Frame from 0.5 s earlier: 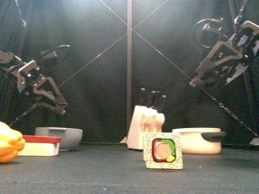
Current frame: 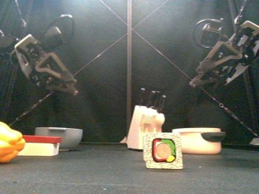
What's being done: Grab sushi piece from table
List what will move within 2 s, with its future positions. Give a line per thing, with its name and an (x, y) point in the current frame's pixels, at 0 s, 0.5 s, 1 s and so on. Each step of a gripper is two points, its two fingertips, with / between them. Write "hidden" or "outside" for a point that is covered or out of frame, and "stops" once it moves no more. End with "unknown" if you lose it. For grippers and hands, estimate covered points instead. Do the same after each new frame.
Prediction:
left gripper: (76, 93)/(74, 95) (91, 102)/(89, 104) (120, 110)/(116, 112) (148, 117)/(144, 120) (157, 141)/(151, 138)

